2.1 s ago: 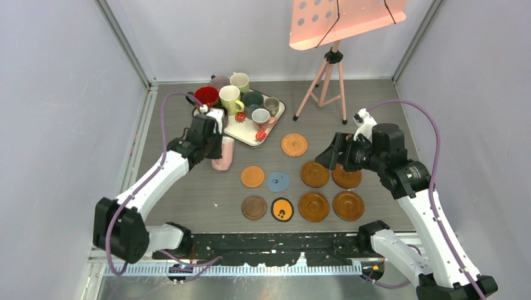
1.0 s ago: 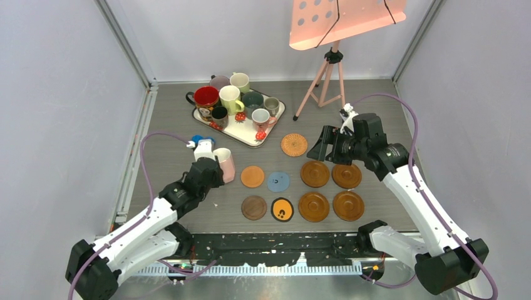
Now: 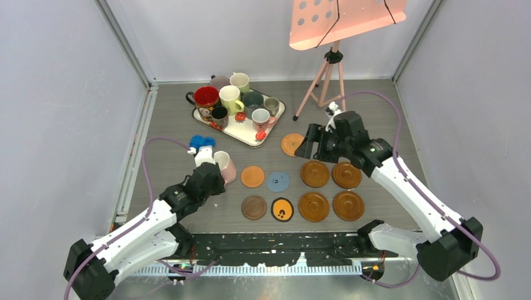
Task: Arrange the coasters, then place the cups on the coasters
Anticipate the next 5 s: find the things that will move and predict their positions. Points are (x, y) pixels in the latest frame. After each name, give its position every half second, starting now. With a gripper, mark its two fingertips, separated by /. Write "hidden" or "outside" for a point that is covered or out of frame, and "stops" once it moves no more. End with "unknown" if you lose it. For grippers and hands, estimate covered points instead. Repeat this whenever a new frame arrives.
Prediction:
large pink mug: (224, 167) (223, 169) (225, 171) (225, 171) (225, 171) (223, 161) (244, 147) (289, 127) (295, 127) (294, 132) (295, 133)
robot's left gripper: (218, 180)/(222, 180) (215, 182)/(221, 181) (203, 181)/(219, 179) (176, 167)/(201, 165) (167, 170)/(194, 172) (161, 170)/(189, 172) (158, 171)/(187, 172) stops
robot's right gripper: (295, 153)/(313, 157) (265, 160)/(283, 162) (251, 155)/(268, 157) (233, 154)/(248, 154) (230, 162)/(240, 161) (233, 156)/(235, 156) (264, 136)/(265, 136) (305, 126)/(307, 126) (309, 125)/(310, 125) (307, 130)/(309, 130) (308, 132)/(309, 132)

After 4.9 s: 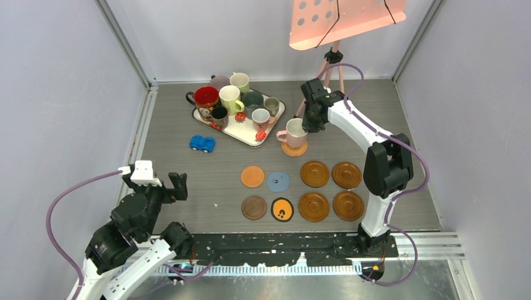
small salmon cup with white interior: (261, 119) (261, 119) (261, 119) (261, 119) (261, 119) (261, 119) (261, 119) (262, 121) (255, 123) (259, 135) (275, 169)
robot's right gripper: (308, 131)/(309, 131) (304, 130)/(310, 132) (298, 123)/(312, 126) (273, 112)/(286, 112) (257, 116)/(267, 114) (249, 117)/(257, 114) (250, 124)/(257, 121) (253, 122)/(254, 122) (245, 125)/(246, 124) (249, 130)/(250, 130) (265, 169)/(267, 168)

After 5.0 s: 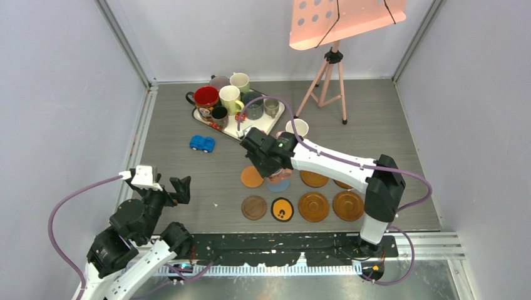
small salmon cup with white interior: (277, 172) (275, 184) (272, 186) (272, 185) (273, 183) (275, 179) (283, 172) stops
robot's right gripper: (265, 172)/(266, 171) (264, 181)/(265, 181) (261, 183)/(262, 183) (261, 183)/(262, 182) (263, 180)/(265, 179) (263, 176)/(265, 175) (274, 173)/(275, 172) (276, 172)/(277, 171) (278, 172)/(279, 171) (277, 171)/(278, 171) (275, 168)/(276, 168)

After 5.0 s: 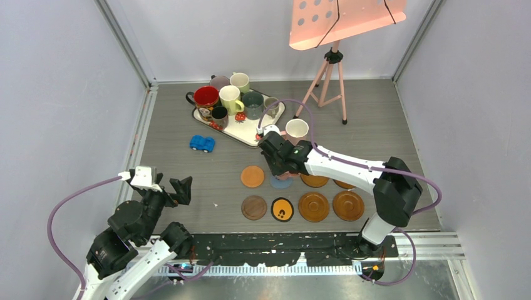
robot's left gripper: (162, 173)/(190, 176) (162, 173)/(190, 176) (164, 173)/(192, 176) (169, 173)/(196, 177) stops
robot's right gripper: (275, 168)/(276, 168) (271, 172)/(276, 171) (261, 153)/(272, 148) (270, 112)/(278, 107) (272, 111)/(279, 104) (267, 110)/(273, 102) (266, 111)/(272, 103) (267, 117)/(270, 110) (268, 115)/(269, 113) (263, 105)/(264, 102) (255, 138)/(256, 134)

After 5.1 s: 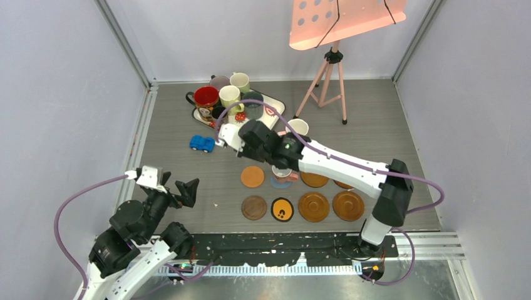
robot's right gripper: (254, 147)/(255, 144) (267, 197)/(268, 193) (276, 211)/(277, 208) (279, 215)/(280, 211) (277, 216)/(278, 212) (277, 216)/(279, 212) (277, 216)/(279, 210) (268, 206)/(272, 197) (254, 141)/(264, 136) (249, 111)/(260, 110) (257, 100)/(268, 100)

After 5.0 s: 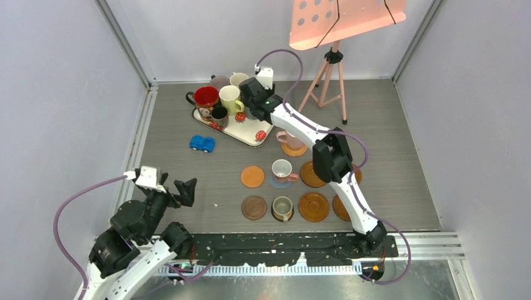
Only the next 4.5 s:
dark grey-green mug: (253, 105) (253, 105) (253, 105) (255, 106) (258, 108) (259, 108) (255, 109) (246, 124) (272, 138) (315, 143)
robot's right gripper: (258, 100)/(268, 100) (257, 97)/(267, 99) (255, 101)/(264, 103) (263, 101)/(267, 102) (266, 103)/(269, 103) (272, 101)/(275, 101) (265, 102)/(268, 102) (253, 120)/(257, 120) (288, 134)/(291, 134) (336, 140)/(340, 141)

